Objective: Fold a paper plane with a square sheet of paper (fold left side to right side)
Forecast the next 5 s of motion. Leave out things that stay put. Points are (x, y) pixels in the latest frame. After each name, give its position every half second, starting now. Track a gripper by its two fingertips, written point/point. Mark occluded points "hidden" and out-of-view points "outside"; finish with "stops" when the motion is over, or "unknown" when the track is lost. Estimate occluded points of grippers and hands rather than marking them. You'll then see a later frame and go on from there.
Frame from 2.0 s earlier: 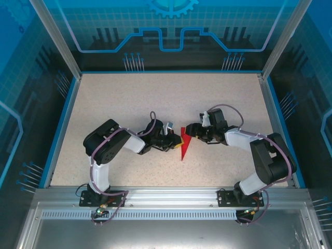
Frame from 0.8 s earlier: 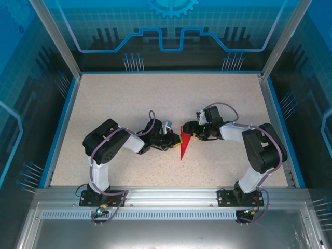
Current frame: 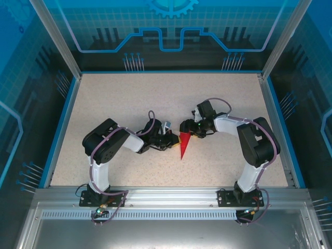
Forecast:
robot's left gripper: (180, 142)/(180, 142) (181, 141)/(181, 141) (181, 141)/(181, 141) (181, 141)/(181, 141) (182, 141)/(182, 141) (182, 141)/(182, 141) (182, 141)/(182, 141) (179, 140)/(181, 139) (188, 147)/(189, 146) (186, 151)/(187, 150) (184, 152)/(186, 152)
robot's right gripper: (181, 131)/(191, 135) (181, 131)/(191, 135) (182, 131)/(192, 134) (183, 130)/(190, 132) (181, 132)/(188, 134) (183, 134)/(189, 136) (187, 136)/(189, 137) stops

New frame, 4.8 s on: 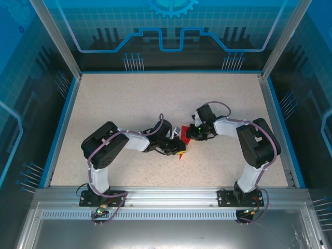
robot's left gripper: (185, 151)/(186, 151) (184, 153)/(185, 153) (182, 155)/(182, 155) (179, 157)/(180, 157) (173, 160)/(174, 160) (182, 152)/(183, 152) stops

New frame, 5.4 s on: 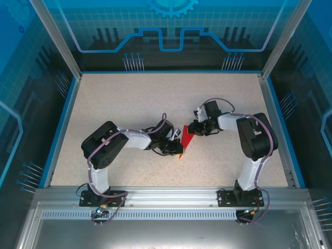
robot's left gripper: (183, 154)/(183, 154) (183, 154)/(183, 154) (183, 154)/(183, 154) (183, 153)/(183, 153) (182, 154)/(182, 153) (182, 153)/(182, 153) (188, 147)/(188, 147) (186, 149)/(186, 148) (183, 150)/(183, 150) (178, 153)/(178, 153) (170, 147)/(173, 147)
robot's right gripper: (188, 132)/(189, 132) (192, 127)/(194, 127) (198, 119)/(200, 120) (186, 132)/(187, 133) (183, 138)/(184, 138) (184, 138)/(185, 138) (185, 138)/(185, 138) (185, 138)/(185, 138) (185, 138)/(185, 139) (184, 139)/(184, 139) (188, 122)/(197, 123)

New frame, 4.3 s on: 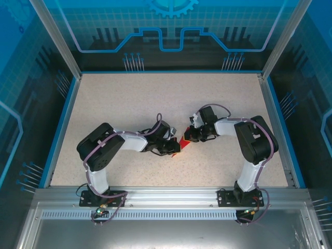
robot's left gripper: (180, 152)/(180, 152) (174, 153)/(175, 153) (161, 141)/(169, 140) (155, 138)/(168, 136) (154, 138)/(167, 136) (147, 133)/(161, 131) (143, 133)/(158, 131) (143, 133)/(158, 131) stops
robot's right gripper: (184, 139)/(184, 139) (185, 128)/(188, 129) (188, 132)/(198, 136) (181, 134)/(190, 138) (189, 141)/(189, 141) (186, 132)/(186, 132) (184, 142)/(184, 142) (185, 139)/(193, 137) (177, 148)/(185, 147) (177, 150)/(182, 149) (179, 148)/(180, 148)

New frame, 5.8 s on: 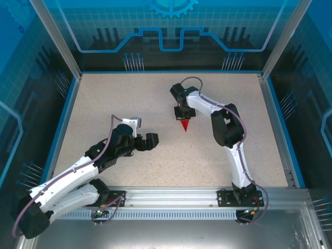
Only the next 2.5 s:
robot's left gripper: (141, 136)/(157, 136) (141, 137)/(157, 138) (140, 137)/(156, 136) (129, 132)/(144, 127) (109, 115)/(128, 112) (107, 121)/(125, 120)
robot's right gripper: (184, 119)/(184, 119) (182, 121)/(186, 120) (183, 121)/(189, 120) (190, 116)/(203, 114) (225, 124)/(243, 127) (220, 119)/(238, 119)

